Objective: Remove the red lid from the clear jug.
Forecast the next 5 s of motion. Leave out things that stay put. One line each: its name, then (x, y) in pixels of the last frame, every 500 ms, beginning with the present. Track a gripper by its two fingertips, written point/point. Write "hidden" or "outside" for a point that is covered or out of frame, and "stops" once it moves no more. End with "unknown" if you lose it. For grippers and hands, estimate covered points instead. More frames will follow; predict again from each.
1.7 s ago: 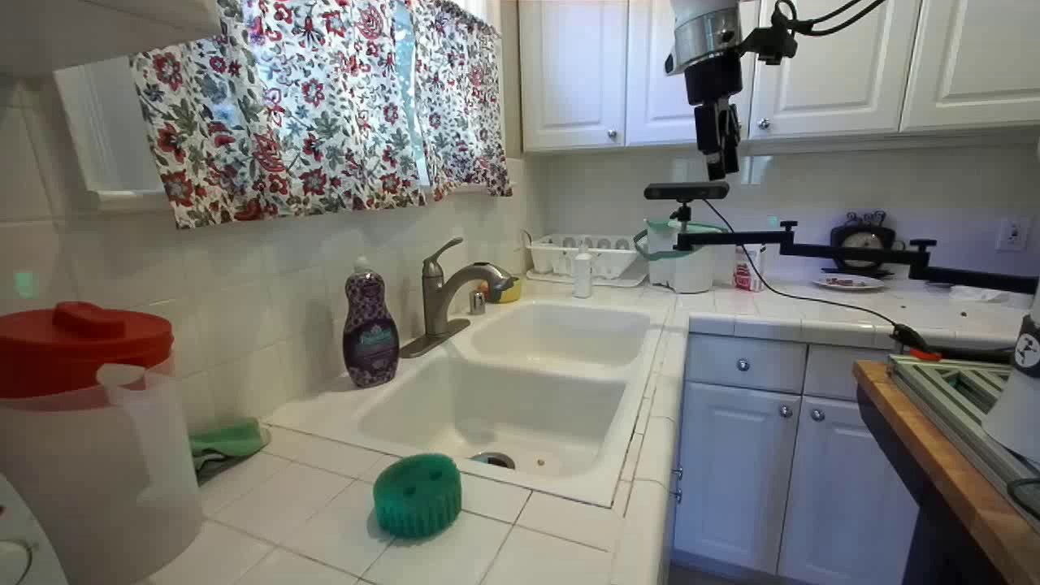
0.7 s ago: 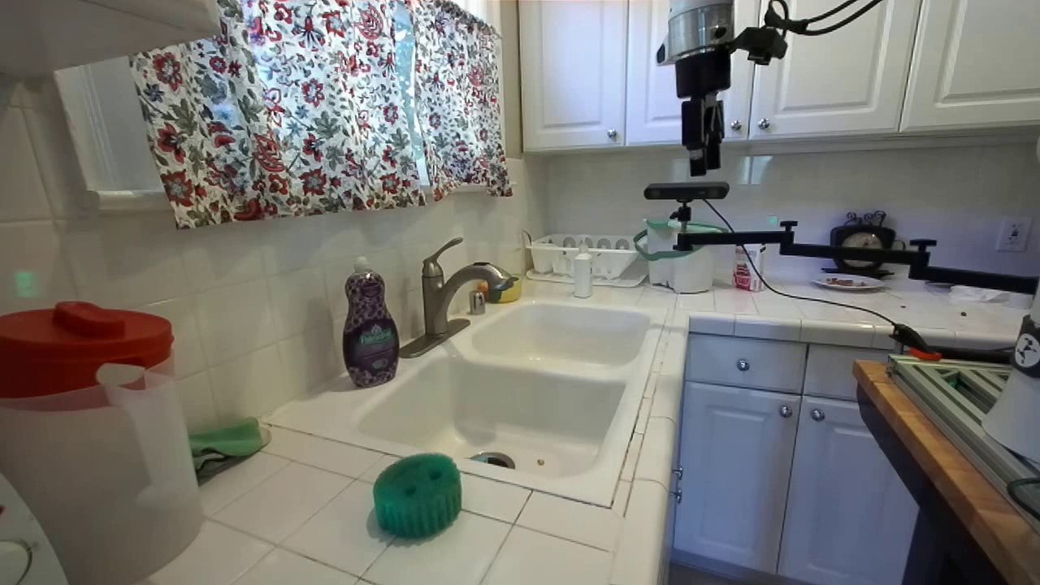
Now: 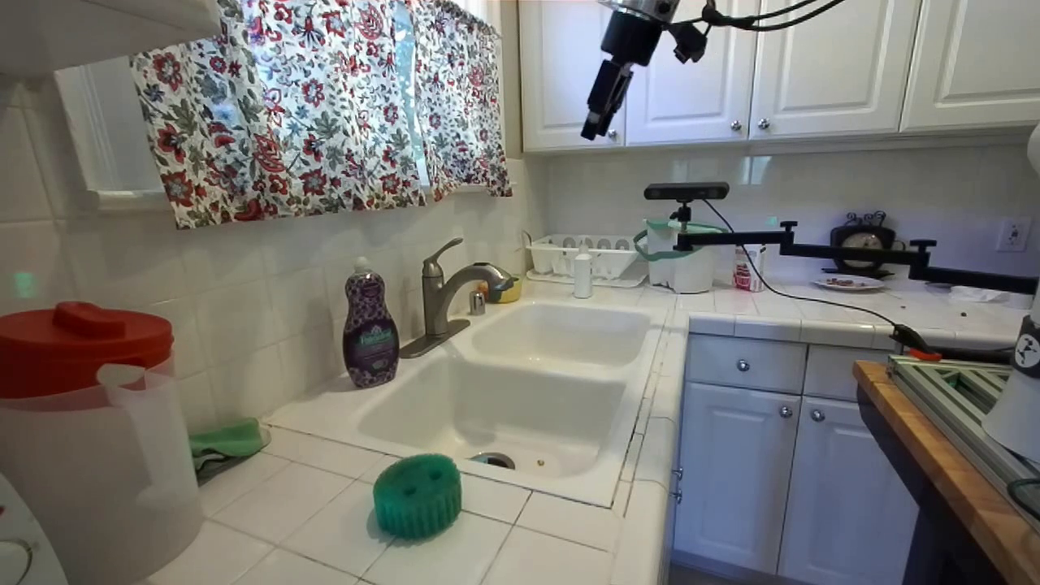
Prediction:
gripper: (599, 134)/(588, 139) (499, 113)/(494, 107) (456, 110)/(457, 101) (455, 118)/(458, 107) (457, 162)/(468, 152) (389, 203)/(411, 195) (358, 207)/(382, 197) (357, 208)/(381, 196) (308, 199)/(323, 182) (263, 205)/(265, 181) (230, 227)/(221, 202)

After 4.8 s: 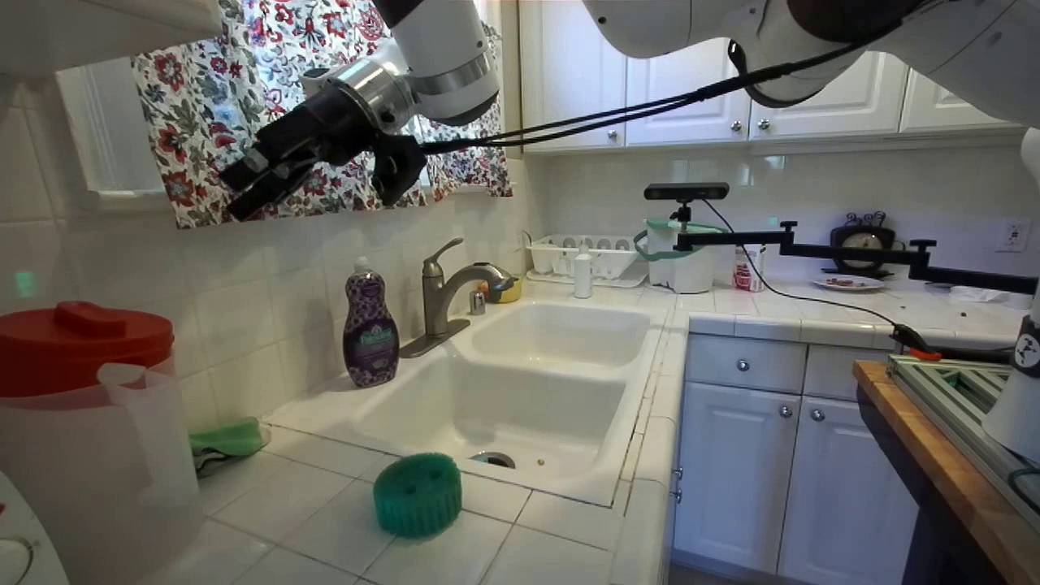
gripper: (236, 217)/(232, 191) (225, 237)/(212, 214) (210, 251)/(194, 228) (205, 244)/(184, 223) (182, 268)/(146, 255) (174, 286)/(134, 279) (154, 305)/(113, 304) (147, 311)/(110, 315) (150, 311)/(118, 321) (139, 316)/(110, 331) (125, 308)/(87, 326)

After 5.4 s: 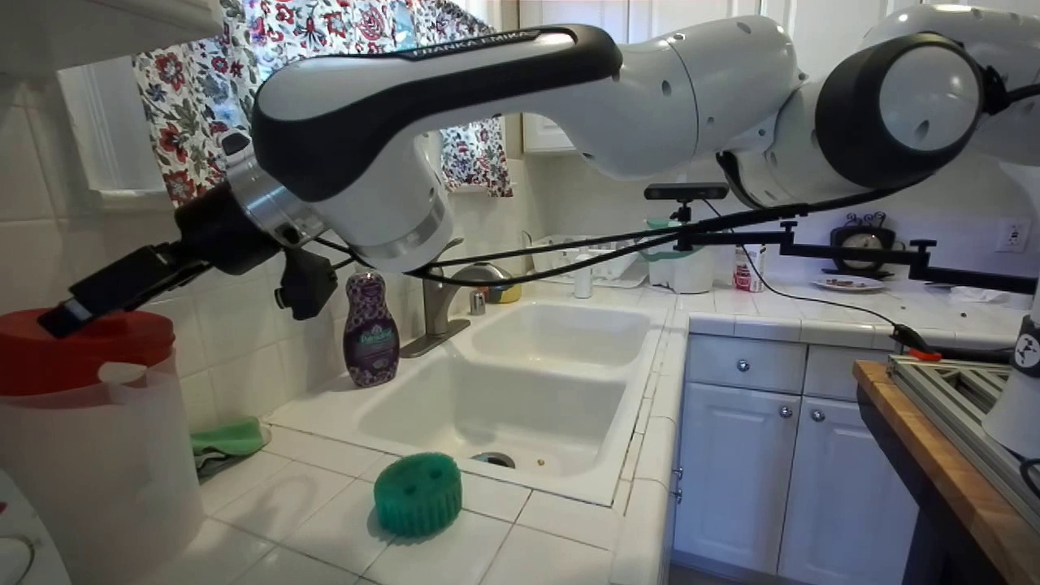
red lid: (80, 354) (80, 354) (67, 358) (53, 346) (42, 297) (121, 271) (162, 297) (245, 311) (308, 353) (357, 388) (363, 414)
gripper: (116, 305)/(51, 332) (132, 291)/(59, 320) (107, 323)/(70, 338) (96, 321)/(71, 330) (75, 258)/(45, 265) (160, 239)/(133, 244) (200, 268)/(172, 269) (276, 280)/(251, 278) (336, 328)/(314, 327) (380, 358)/(360, 360) (386, 386)/(367, 391)

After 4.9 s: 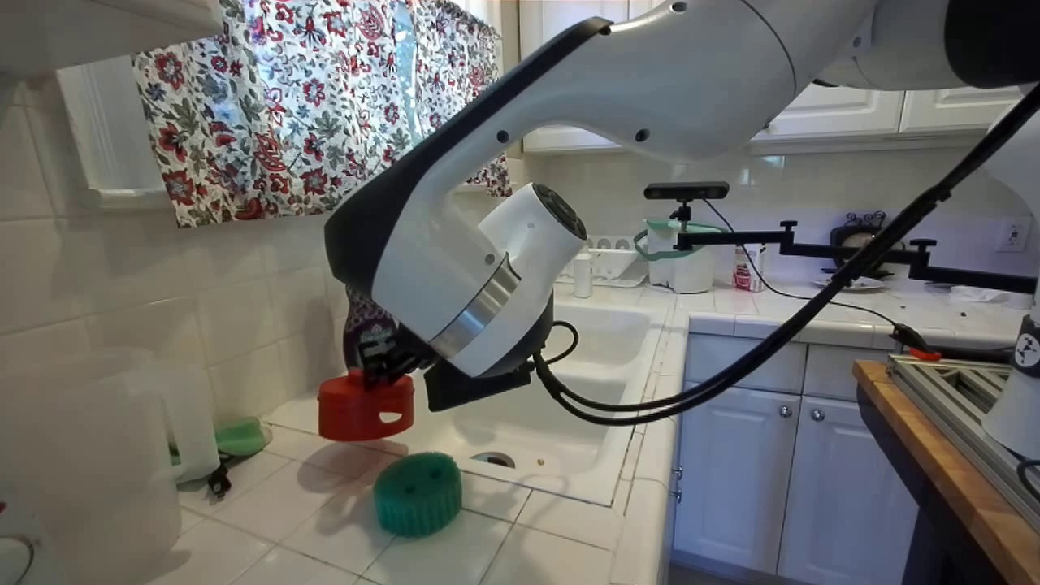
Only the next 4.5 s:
red lid: (366, 406) (356, 437) (355, 450) (354, 460) stops
gripper: (385, 376)/(367, 381) (377, 401)/(359, 408) (363, 391)/(314, 410) (295, 333)/(216, 331) (320, 350)/(244, 335) (343, 359)/(272, 330) (326, 367)/(254, 333) (376, 333)/(322, 299) (428, 337)/(377, 301) (500, 344)/(455, 306)

